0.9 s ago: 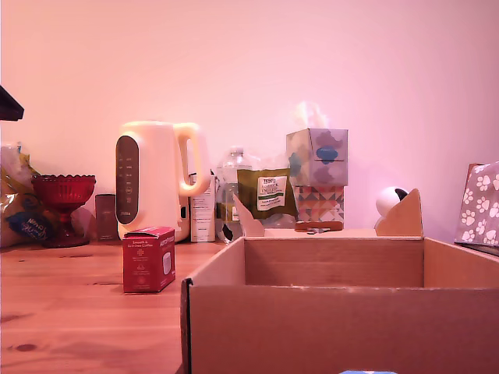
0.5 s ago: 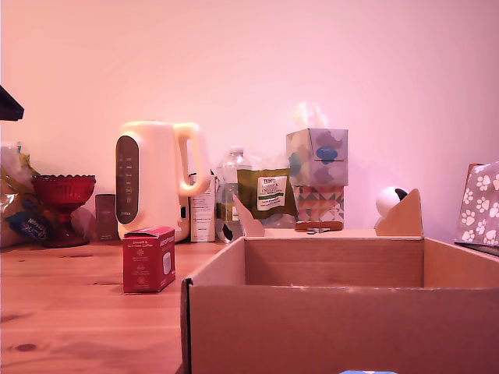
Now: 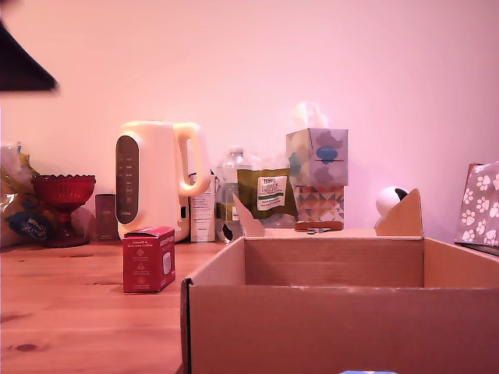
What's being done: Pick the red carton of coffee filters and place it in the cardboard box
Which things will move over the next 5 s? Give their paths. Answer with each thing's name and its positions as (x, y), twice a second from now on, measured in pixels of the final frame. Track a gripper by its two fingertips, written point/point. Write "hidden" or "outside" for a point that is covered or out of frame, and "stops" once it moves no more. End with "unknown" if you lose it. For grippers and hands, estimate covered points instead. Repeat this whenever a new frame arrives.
red carton of coffee filters: (149, 259) (149, 259) (149, 259) (149, 259) (148, 251) (146, 210) (168, 175) (226, 152) (285, 129) (311, 182) (327, 223)
black robot gripper: (57, 87)/(54, 83) (116, 167)/(113, 164) (138, 191)/(115, 189) (160, 216)/(118, 215) (175, 231)/(119, 231) (164, 207)/(119, 203) (180, 180)/(143, 177) (239, 149)/(203, 152) (297, 118)/(264, 128) (327, 173)/(289, 181) (345, 218)/(305, 221)

